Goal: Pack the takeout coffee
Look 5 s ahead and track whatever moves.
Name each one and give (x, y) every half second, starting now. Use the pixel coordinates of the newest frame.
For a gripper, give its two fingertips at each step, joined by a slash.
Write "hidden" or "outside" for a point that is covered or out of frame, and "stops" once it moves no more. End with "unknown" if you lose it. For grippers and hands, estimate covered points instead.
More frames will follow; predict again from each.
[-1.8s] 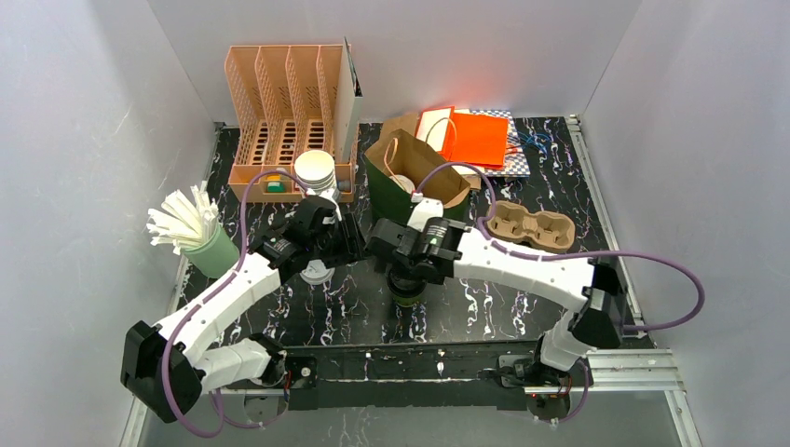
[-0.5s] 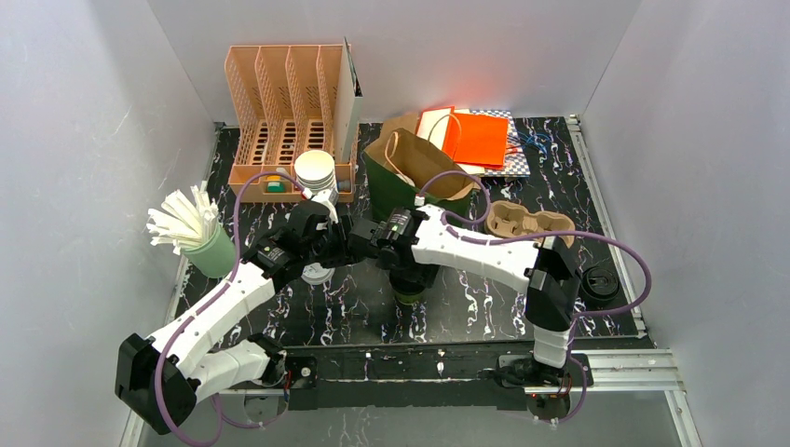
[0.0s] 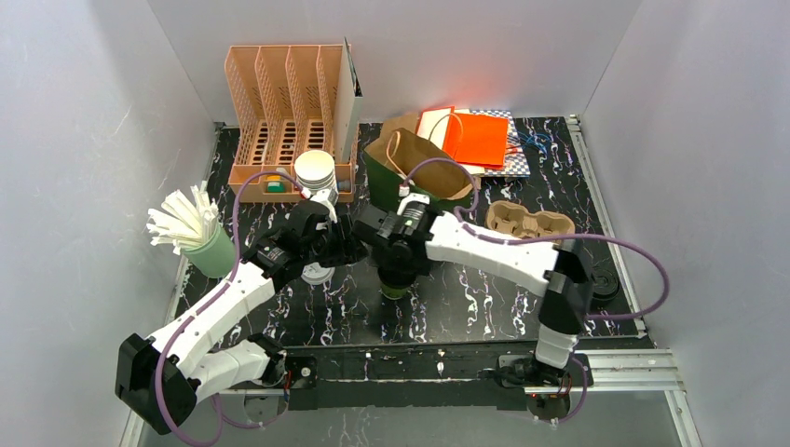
green coffee cup with black lid: (396, 278) (379, 228) (390, 175) (436, 142) (425, 168) (430, 188) (426, 205) (424, 224) hidden hidden hidden
green paper bag: (417, 193) (417, 194) (417, 195) (417, 195) (417, 195) (417, 195) (417, 206) (421, 223) (433, 236) (440, 244) (445, 253)
coffee cup with white lid: hidden hidden hidden (401, 189) (401, 189) (401, 189) (401, 197) (405, 209) (413, 220) (419, 226) (425, 235)
robot's left gripper: (349, 254)/(366, 251) (325, 233)/(344, 229) (307, 193)/(332, 186) (359, 161)/(388, 152) (358, 142)/(380, 134) (365, 138)/(390, 138) (382, 146)/(394, 149) (404, 168)/(405, 169) (414, 178)/(415, 179) (419, 187)/(420, 188) (420, 181)/(425, 185)
robot's right gripper: (385, 263)/(416, 268) (359, 239)/(388, 228) (388, 176)/(421, 159) (439, 153)/(478, 142) (419, 172)/(454, 160) (427, 180)/(459, 170) (416, 198)/(446, 187) (422, 224)/(450, 211) (428, 246)/(455, 227) (437, 253)/(463, 233) (437, 260)/(463, 240)

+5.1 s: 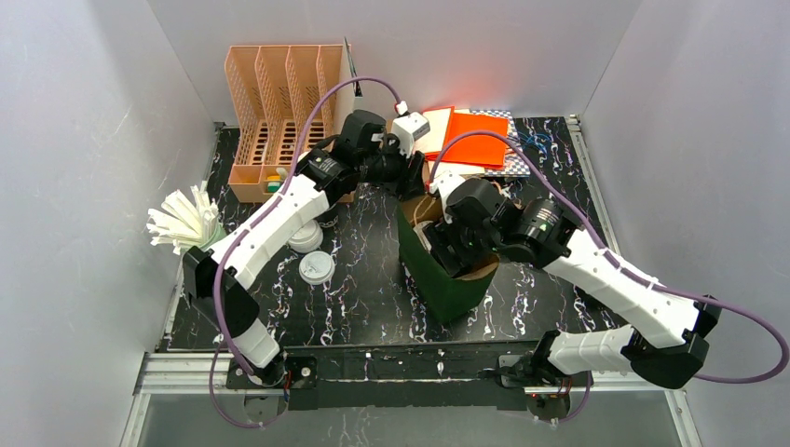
green paper bag: (447, 256) (448, 255) (446, 246) (447, 222) (449, 222) (450, 224) (450, 224) (449, 226) (444, 236) stops
coffee cup with white lid: (427, 237) (428, 238) (428, 228) (426, 201) (425, 207) (428, 209) (428, 209) (427, 212) (423, 223) (421, 227) (417, 228)
robot's left gripper: (415, 182)/(426, 192) (418, 178)/(432, 190) (429, 188)/(430, 189) (431, 172)/(432, 173) (429, 178)/(430, 179) (429, 178)/(430, 180) (431, 179)/(432, 180) (431, 181)/(432, 182) (423, 188)/(424, 189) stops
robot's right gripper: (440, 260)/(465, 240) (446, 261)/(472, 241) (448, 258)/(475, 239) (455, 254)/(482, 235) (452, 240)/(479, 221) (447, 240)/(473, 222) (451, 245)/(476, 227) (451, 253)/(475, 235) (446, 254)/(470, 237) stops

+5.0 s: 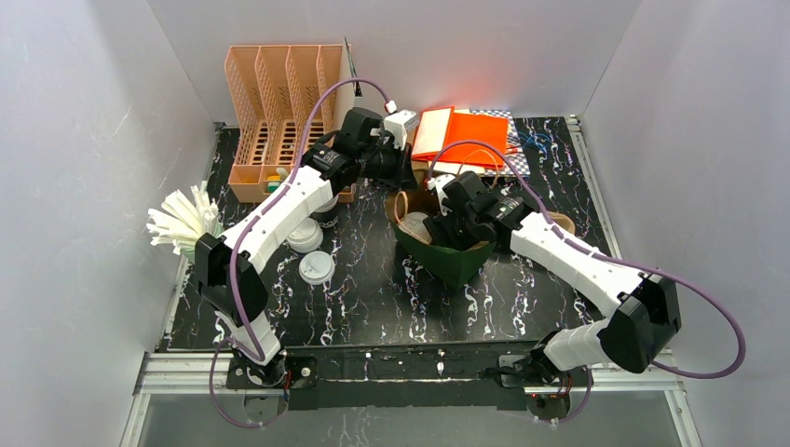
green paper bag: (444, 233) (441, 229) (444, 219) (446, 212) (447, 210) (448, 212) (446, 221) (443, 231) (442, 232) (440, 230) (437, 227)
coffee cup with white lid: (417, 228) (420, 223) (424, 209) (425, 198) (426, 198) (427, 202) (424, 213) (418, 227) stops
robot's left gripper: (418, 188)/(419, 188) (418, 183)/(419, 184) (425, 169)/(427, 170) (428, 166)/(430, 167) (428, 167)/(429, 168) (426, 173)/(427, 174) (423, 178)/(425, 179) (419, 192)/(421, 192) (414, 193)/(416, 193) (410, 186)/(412, 187) (407, 185)/(409, 185)
robot's right gripper: (441, 252)/(465, 237) (442, 251)/(465, 235) (448, 248)/(472, 231) (449, 239)/(474, 223) (456, 231)/(482, 216) (458, 232)/(484, 216) (450, 243)/(475, 227) (449, 255)/(472, 238) (444, 255)/(466, 238) (439, 252)/(462, 236) (435, 249)/(458, 233)

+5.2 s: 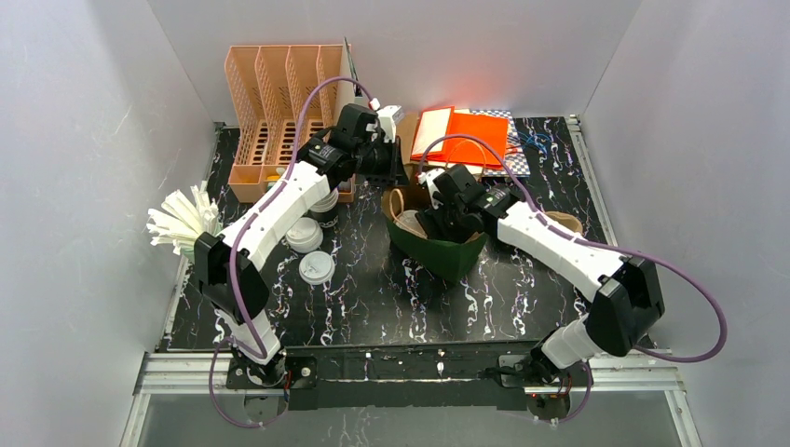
coffee cup with white lid: (412, 226) (414, 222) (415, 220) (417, 220) (420, 222) (419, 221) (423, 219) (429, 216) (427, 217) (427, 225) (424, 227)
robot's left gripper: (408, 183)/(410, 183) (409, 179)/(411, 179) (407, 177)/(408, 178) (419, 184)/(421, 184) (421, 198)/(423, 199) (418, 196)/(420, 197) (423, 189)/(425, 190) (426, 190)/(428, 190) (426, 192)/(427, 193) (423, 198)/(424, 199) (418, 200)/(420, 201)
robot's right gripper: (435, 246)/(458, 230) (433, 238)/(461, 217) (430, 229)/(458, 206) (447, 246)/(477, 227) (447, 252)/(478, 235) (440, 245)/(470, 228) (443, 239)/(470, 222) (461, 230)/(491, 212) (461, 240)/(488, 220) (453, 245)/(480, 224) (450, 246)/(476, 226)

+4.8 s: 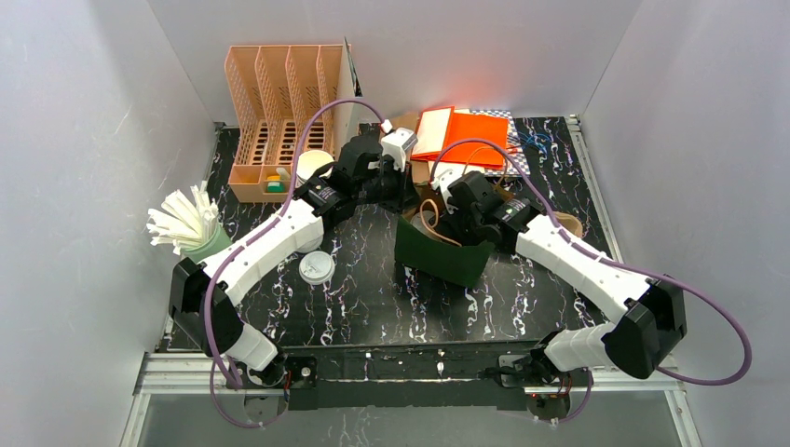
green paper bag: (447, 233) (444, 233) (442, 232) (441, 231) (441, 229) (440, 228) (441, 227) (440, 222) (444, 214) stops
coffee cup with white lid: (425, 227) (422, 226) (420, 226) (419, 225) (419, 225) (418, 224) (420, 223) (421, 218) (425, 210) stops
robot's left gripper: (421, 200)/(422, 201) (413, 199)/(414, 200) (408, 199)/(410, 199) (408, 196)/(410, 197) (408, 194)/(410, 194) (409, 191)/(411, 192) (410, 189)/(411, 190) (406, 182)/(408, 183) (408, 167)/(414, 169) (388, 150)/(415, 157) (280, 141)/(326, 133)
robot's right gripper: (452, 247)/(478, 226) (448, 246)/(473, 226) (442, 247)/(467, 228) (440, 247)/(469, 226) (443, 248)/(472, 227) (443, 239)/(472, 217) (442, 229)/(472, 206) (433, 204)/(464, 182) (431, 179)/(465, 156) (437, 164)/(472, 140) (438, 159)/(475, 137)

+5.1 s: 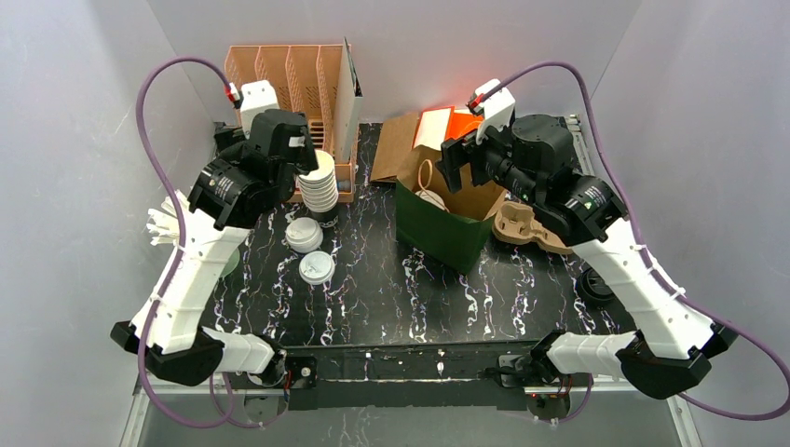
white wrapped straw: (191, 225) (191, 225) (191, 225) (191, 224) (191, 222) hidden (200, 97) (325, 77) (448, 138) (461, 158) (438, 182)
white wrapped straw: (188, 227) (188, 227) (188, 227) (188, 227) (188, 225) hidden (186, 121) (304, 92) (439, 144) (442, 156) (413, 172)
robot's left gripper: (247, 162)/(296, 149) (184, 191)/(227, 173) (192, 200)/(211, 187) (198, 194)/(209, 186) (189, 176)/(191, 175) (151, 142)/(152, 140) (162, 78)/(163, 76) (273, 49)/(273, 47) (408, 91)/(408, 90) (432, 107)/(433, 106) (402, 131)/(429, 114)
robot's right gripper: (437, 160)/(474, 137) (423, 187)/(456, 170) (408, 201)/(438, 188) (407, 201)/(437, 187) (407, 201)/(436, 187) (404, 201)/(433, 186) (405, 186)/(436, 171) (478, 157)/(521, 150) (497, 153)/(543, 150) (528, 145)/(577, 148) (524, 147)/(573, 149)

